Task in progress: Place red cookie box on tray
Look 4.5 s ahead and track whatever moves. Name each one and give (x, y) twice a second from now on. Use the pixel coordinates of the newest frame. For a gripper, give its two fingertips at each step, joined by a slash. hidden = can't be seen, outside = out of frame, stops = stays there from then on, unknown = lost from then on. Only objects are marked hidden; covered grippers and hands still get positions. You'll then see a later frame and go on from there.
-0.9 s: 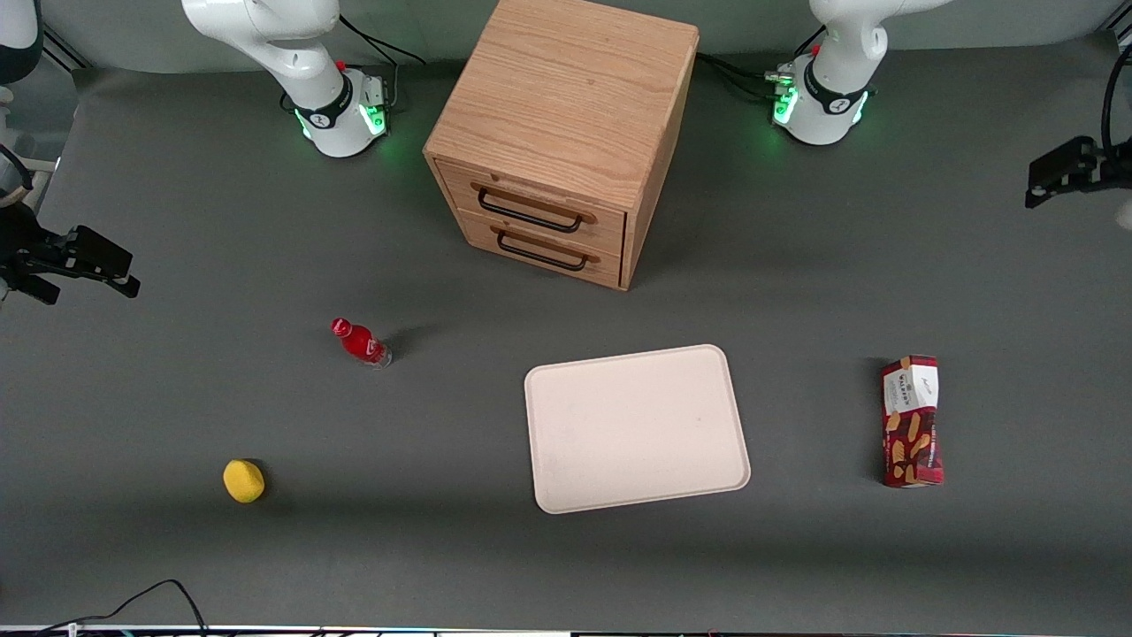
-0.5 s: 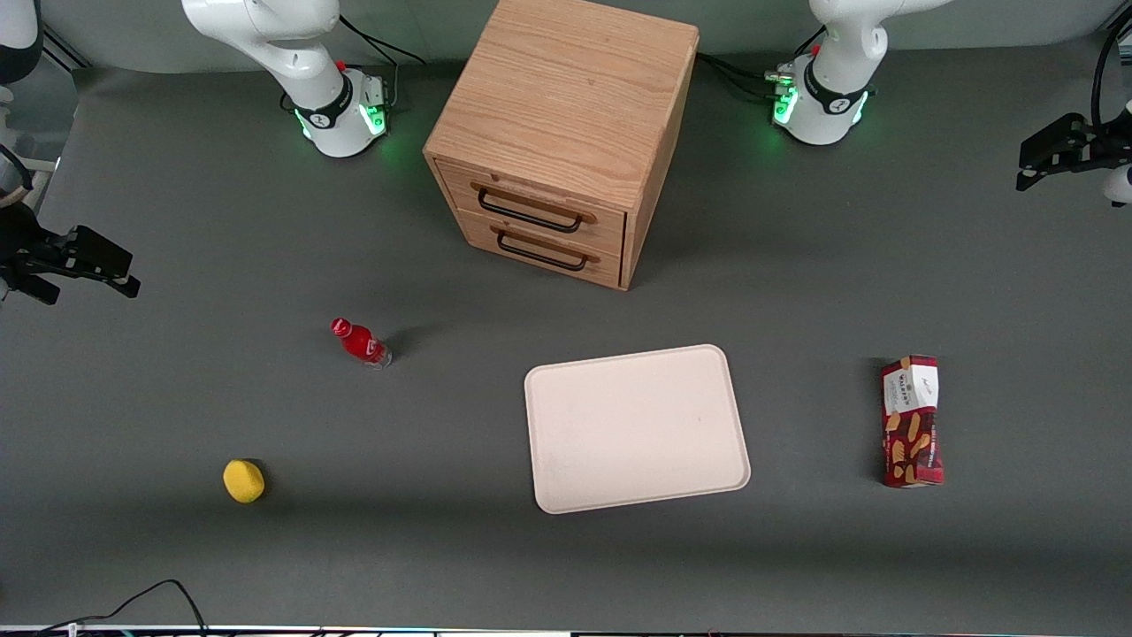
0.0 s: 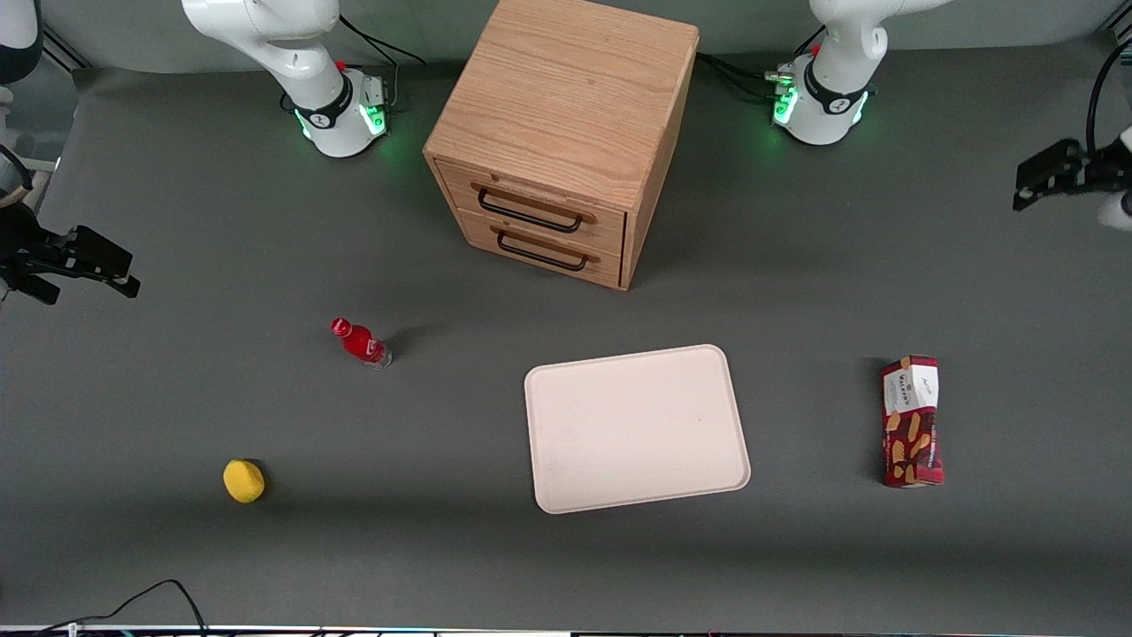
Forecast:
red cookie box: (911, 421) (911, 421) (911, 421) (911, 421) (908, 422) (842, 412) (777, 402) (740, 400) (731, 406) (722, 413)
right gripper: (1015, 207)/(1019, 179) (979, 337)/(981, 318) (925, 428)/(925, 412) (899, 442)/(899, 428) (899, 439)/(900, 424) (828, 433)/(831, 418) (758, 427)/(761, 412) (743, 419)/(746, 403) (782, 409)/(784, 392) (821, 398)/(823, 380)

